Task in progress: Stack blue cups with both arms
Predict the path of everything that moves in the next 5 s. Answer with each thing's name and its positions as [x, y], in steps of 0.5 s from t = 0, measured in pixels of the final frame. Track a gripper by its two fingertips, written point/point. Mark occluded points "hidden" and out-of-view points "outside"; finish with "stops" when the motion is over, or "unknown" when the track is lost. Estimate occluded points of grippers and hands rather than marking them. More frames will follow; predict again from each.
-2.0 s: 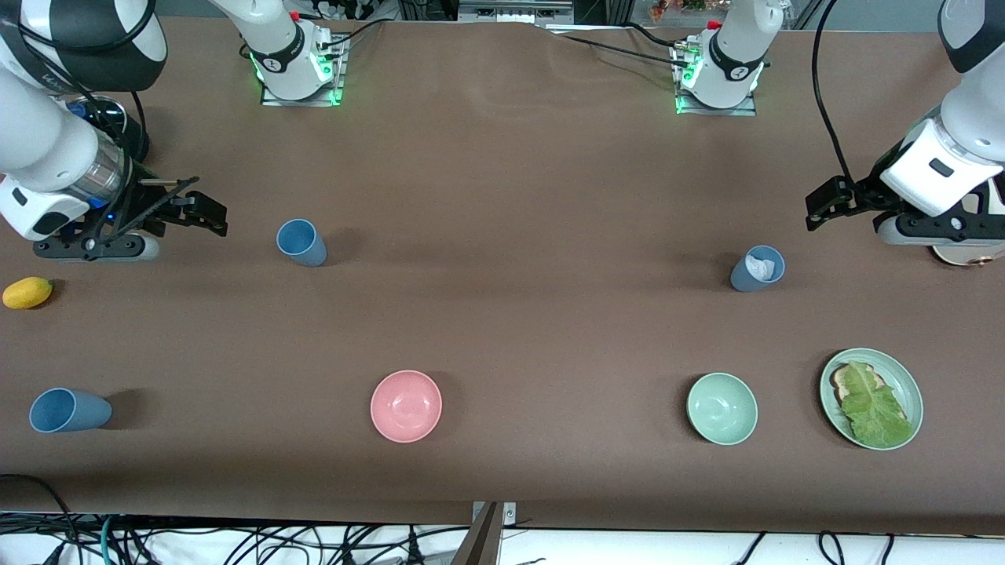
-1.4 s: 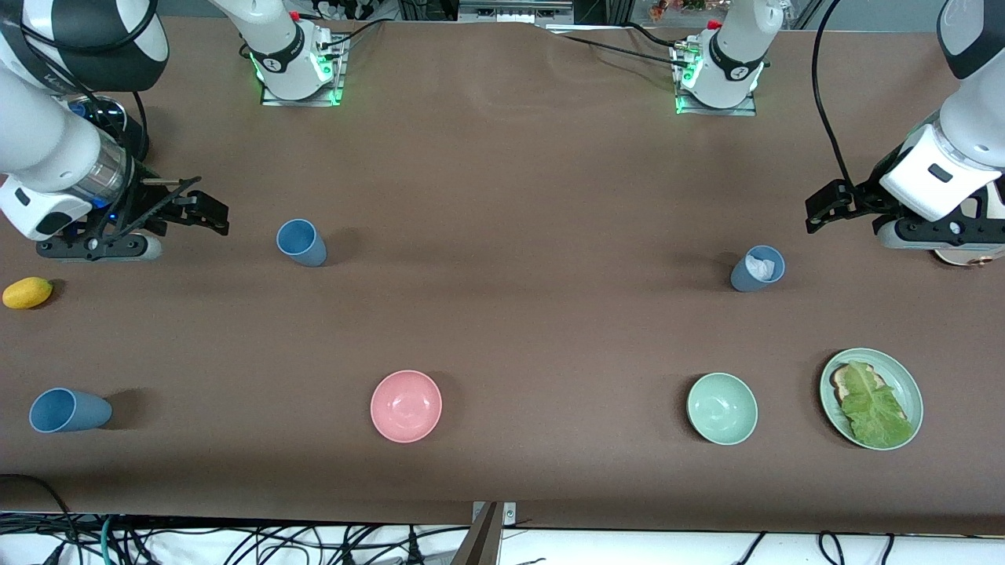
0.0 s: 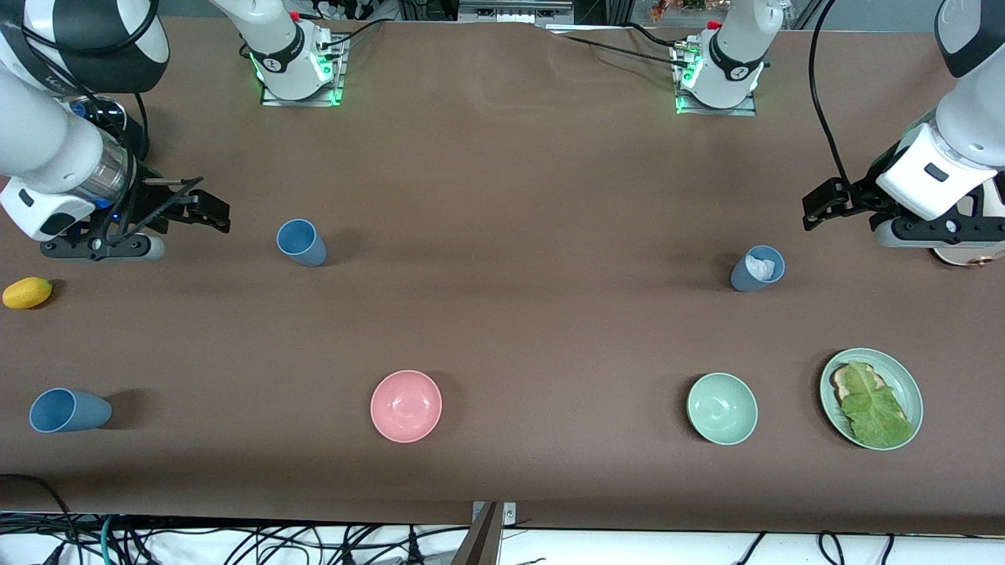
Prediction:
blue cup with white paper: [757, 268] [757, 268] [757, 268] [757, 268] [757, 268] [757, 268] [757, 268] [755, 269] [754, 269] [752, 270] [652, 260]
robot's left gripper: [808, 223]/[869, 224] [808, 222]/[869, 222] [808, 222]/[869, 221] [808, 222]/[869, 221] [808, 222]/[869, 221] [807, 226]/[867, 226] [794, 251]/[846, 254] [764, 261]/[809, 265] [762, 263]/[779, 265] [772, 269]/[772, 269] [674, 259]/[675, 259]
robot's right gripper: [168, 228]/[224, 228] [168, 228]/[225, 227] [169, 228]/[225, 227] [171, 227]/[227, 227] [190, 227]/[243, 227] [217, 239]/[265, 239] [240, 240]/[284, 240] [252, 238]/[294, 237] [261, 241]/[301, 241] [278, 245]/[294, 245] [282, 253]/[284, 253]

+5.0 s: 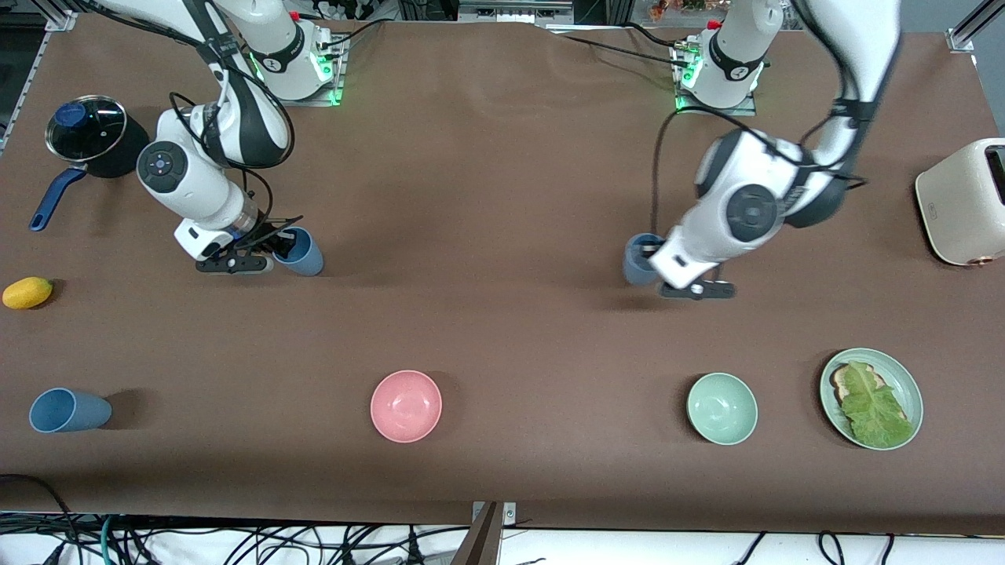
empty blue cup: [298, 251] [289, 251] [340, 245] [428, 227] [524, 209] [573, 218] [575, 228] [575, 231] stops
blue cup with white paper: [644, 259] [573, 247] stops
robot's left gripper: [663, 257]/[663, 257] [588, 243]/[589, 243] [569, 246]/[593, 246] [635, 245]/[688, 242] [749, 229]/[810, 234] [809, 199]/[874, 201] [794, 184]/[853, 188] stops
robot's right gripper: [281, 254]/[283, 254] [268, 256]/[270, 256] [313, 250]/[315, 250] [397, 232]/[400, 232] [504, 204]/[506, 205] [552, 212]/[554, 213] [554, 218]/[556, 218] [557, 220]/[559, 221] [549, 219]/[564, 226] [501, 231]/[545, 248] [364, 261]/[418, 270]

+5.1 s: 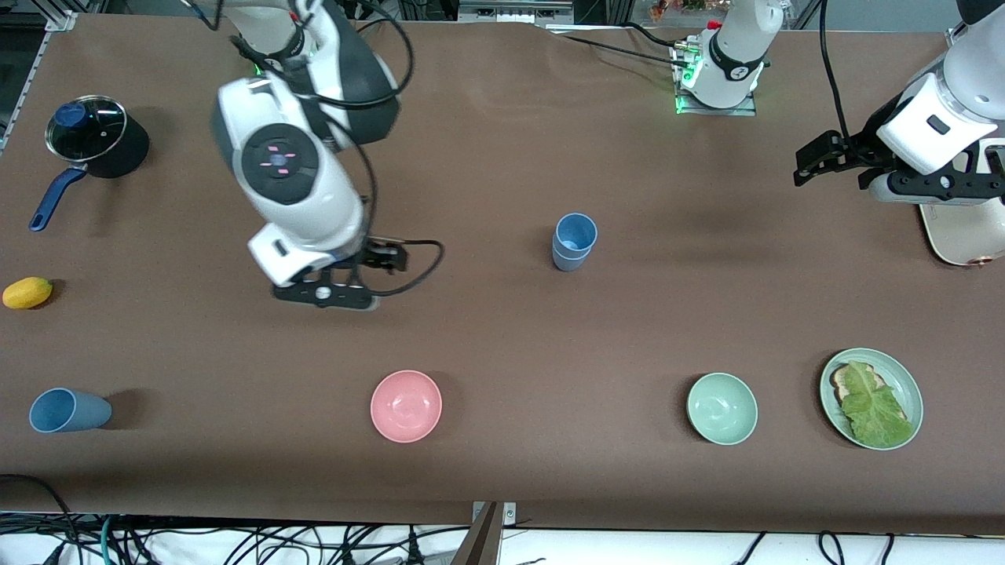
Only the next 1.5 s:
robot's right gripper: [335, 262]/[390, 269] [178, 243]/[236, 245] [129, 209]/[189, 211] [130, 210]/[190, 212]

